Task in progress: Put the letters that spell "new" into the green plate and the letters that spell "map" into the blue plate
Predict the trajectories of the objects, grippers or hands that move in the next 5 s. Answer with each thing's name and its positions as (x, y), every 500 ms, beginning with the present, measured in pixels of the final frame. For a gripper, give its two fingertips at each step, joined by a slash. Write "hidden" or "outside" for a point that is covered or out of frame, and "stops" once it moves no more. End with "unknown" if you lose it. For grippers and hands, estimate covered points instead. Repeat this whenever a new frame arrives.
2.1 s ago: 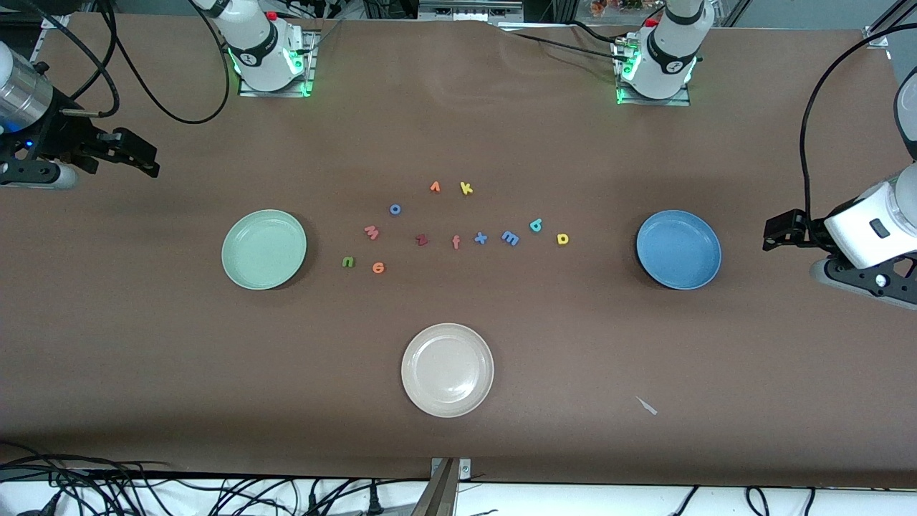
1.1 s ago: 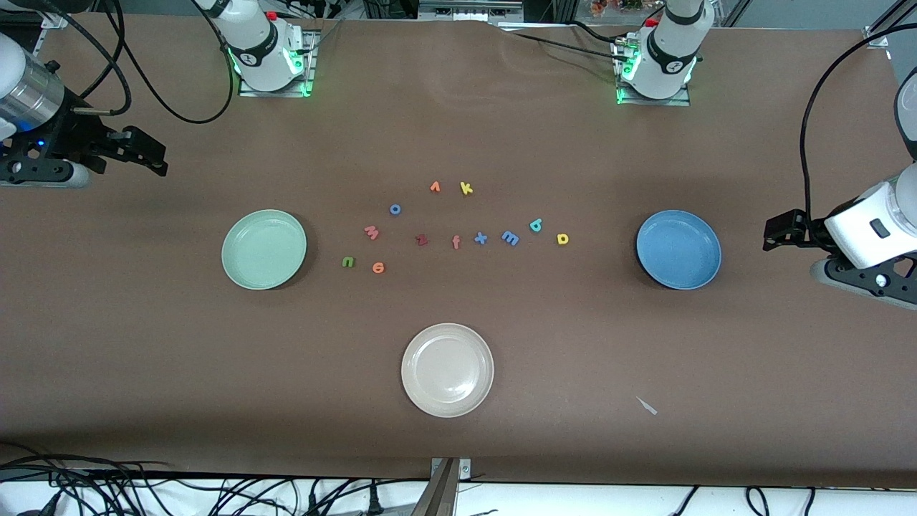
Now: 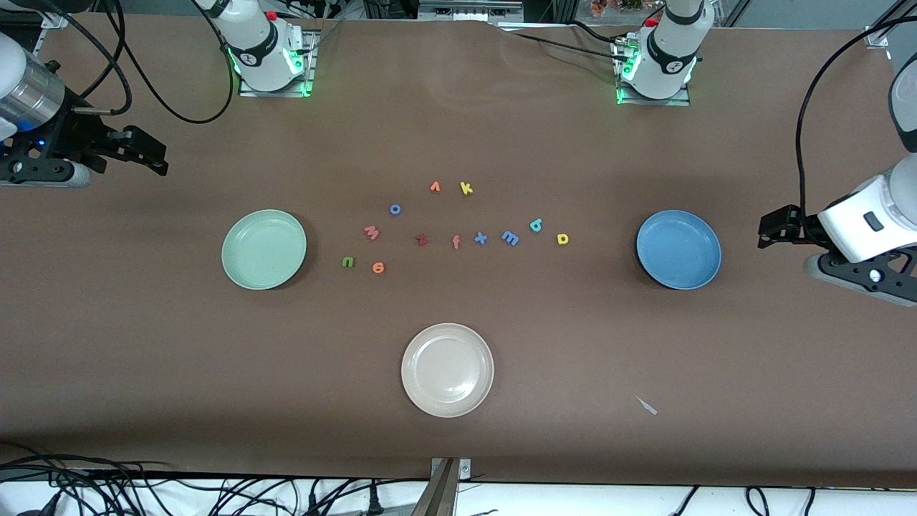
robot's left gripper: (764, 243)/(822, 260) (766, 241)/(825, 257) (764, 240)/(822, 255) (765, 239)/(822, 255) (757, 233)/(813, 249) (676, 227)/(726, 239) (598, 230)/(643, 230) (565, 241)/(603, 231) (549, 242)/(581, 230) (547, 247)/(572, 237) (546, 243)/(567, 235)
robot's right gripper: (107, 169)/(163, 171) (109, 167)/(165, 169) (119, 168)/(174, 169) (172, 198)/(224, 195) (244, 237)/(290, 236) (305, 254)/(346, 259) (323, 261)/(351, 265) (329, 255)/(353, 259) (333, 261)/(357, 264) (340, 263)/(351, 264) (340, 264)/(350, 265)

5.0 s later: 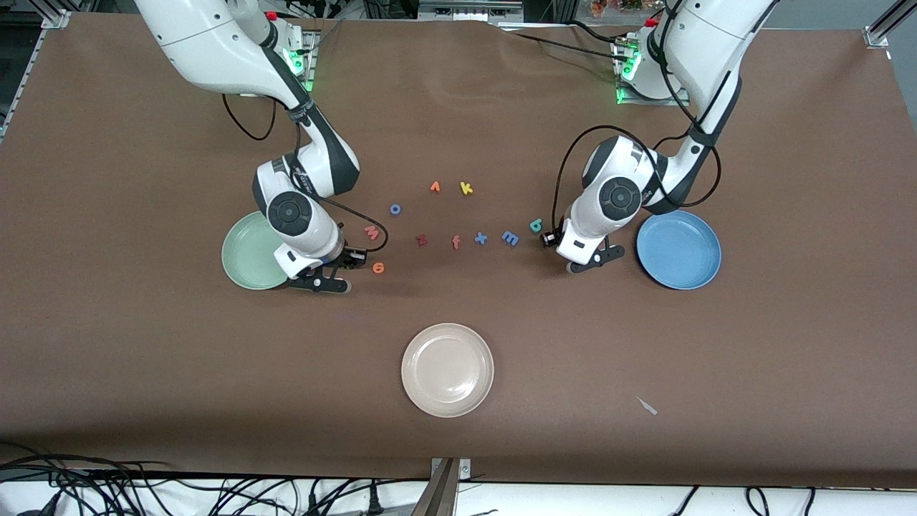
robot's left gripper: (546, 243)/(567, 235) (545, 241)/(565, 234) (549, 239)/(561, 235) (558, 239)/(568, 236) (622, 249)/(634, 247) (687, 248)/(698, 247) (685, 246)/(704, 246) (647, 242)/(686, 243) (541, 222)/(580, 220) (521, 228)/(556, 226) (514, 226)/(544, 224)
robot's right gripper: (340, 264)/(350, 265) (286, 266)/(297, 267) (260, 260)/(271, 260) (248, 259)/(279, 259) (272, 248)/(306, 252) (301, 238)/(334, 246) (341, 225)/(367, 239) (362, 221)/(386, 235) (361, 224)/(384, 237) (360, 228)/(379, 239) (364, 231)/(375, 238)

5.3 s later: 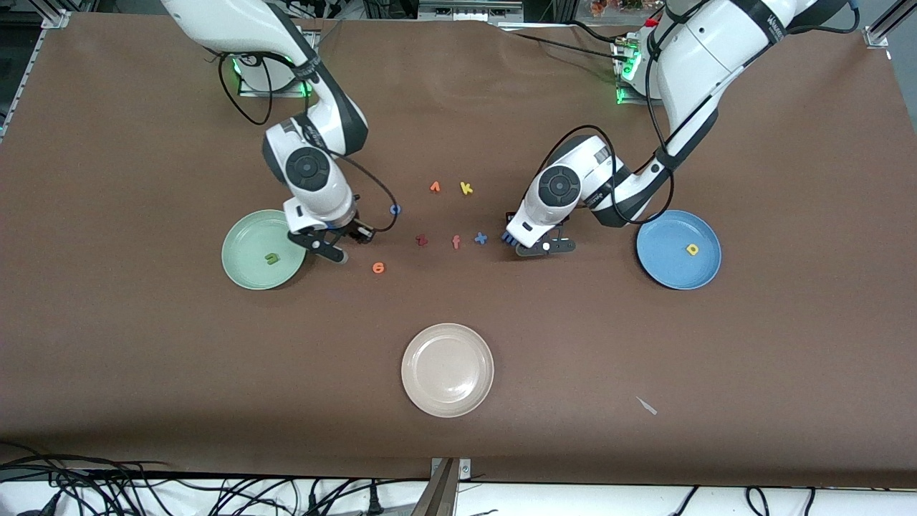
orange letter e: (378, 267) (378, 267) (378, 267) (378, 267) (378, 267) (378, 267) (378, 267) (349, 269) (318, 271) (289, 270) (276, 259)
robot's left gripper: (517, 225)/(541, 223) (520, 225)/(538, 223) (525, 224)/(536, 223) (538, 232)/(550, 231) (626, 247)/(639, 246) (671, 245)/(683, 245) (664, 247)/(686, 248) (617, 248)/(656, 242) (529, 242)/(563, 225) (505, 245)/(530, 221) (500, 245)/(520, 225)
robot's right gripper: (347, 234)/(360, 241) (270, 241)/(286, 244) (255, 233)/(275, 235) (249, 235)/(288, 240) (305, 247)/(345, 251) (355, 266)/(380, 269) (369, 265)/(392, 267) (374, 267)/(385, 268) (350, 269)/(361, 270) (273, 267)/(286, 266) (265, 257)/(277, 257)

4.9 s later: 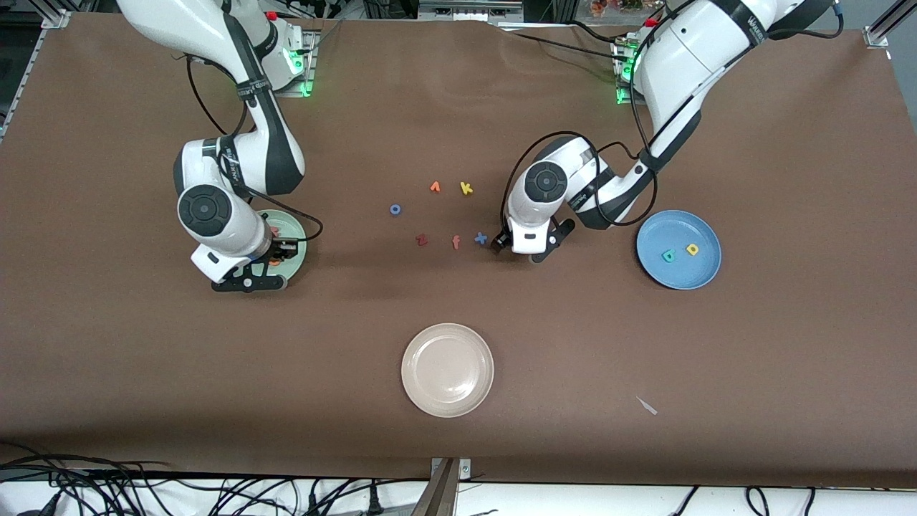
robot's left gripper: (498, 245)/(520, 223) (501, 247)/(515, 232) (504, 245)/(511, 238) (546, 260)/(555, 253) (633, 256)/(644, 253) (660, 242)/(671, 240) (654, 245)/(684, 240) (691, 265)/(735, 257) (738, 266)/(789, 259) (762, 262)/(819, 263) (764, 247)/(820, 251)
robot's right gripper: (268, 258)/(280, 258) (263, 256)/(275, 255) (263, 254)/(275, 254) (270, 250)/(282, 249) (266, 244)/(291, 244) (250, 252)/(291, 251) (159, 254)/(208, 252) (89, 233)/(146, 233) (75, 219)/(134, 217) (96, 210)/(153, 203) (71, 193)/(128, 186)

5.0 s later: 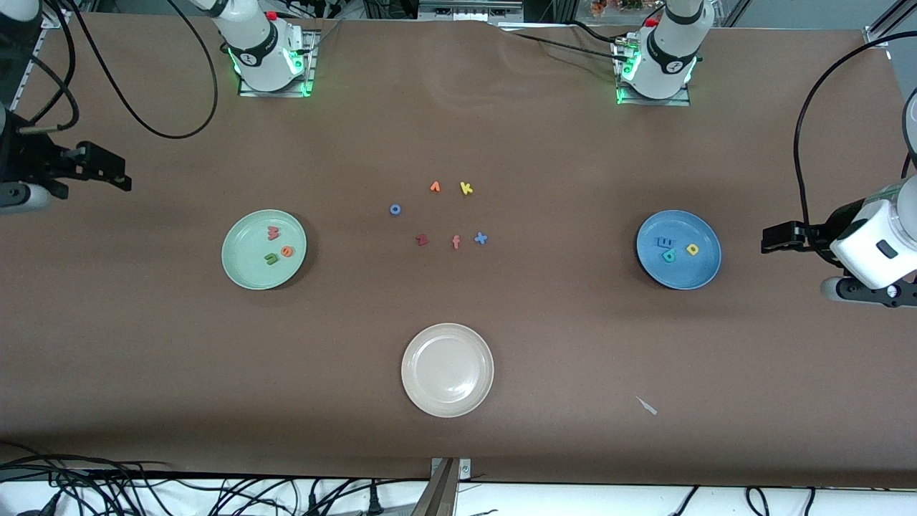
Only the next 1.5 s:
robot's left gripper: (764, 247)/(820, 251) (752, 248)/(806, 253) (751, 254)/(807, 260) (743, 255)/(798, 262)
robot's right gripper: (71, 192)/(128, 185) (82, 171)/(139, 167) stops

